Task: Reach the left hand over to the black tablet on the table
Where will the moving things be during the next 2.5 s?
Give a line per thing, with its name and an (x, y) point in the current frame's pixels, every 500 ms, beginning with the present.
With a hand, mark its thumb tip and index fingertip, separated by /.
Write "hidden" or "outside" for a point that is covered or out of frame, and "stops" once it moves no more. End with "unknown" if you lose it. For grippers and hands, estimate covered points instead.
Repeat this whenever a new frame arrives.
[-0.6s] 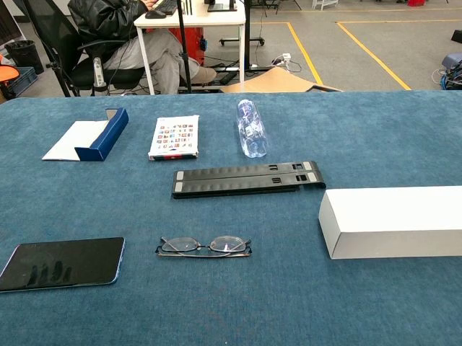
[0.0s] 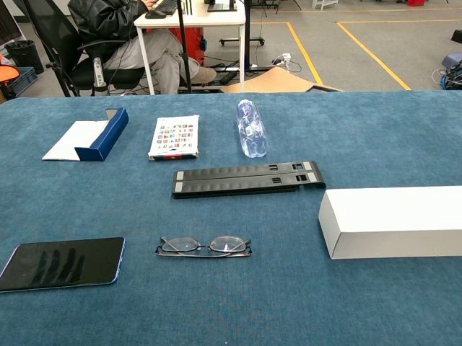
left robot hand: outside (50, 302)/(100, 208) (65, 297)/(106, 208) (60, 292)/(97, 207) (48, 280)/(77, 240) (55, 267)/(87, 239)

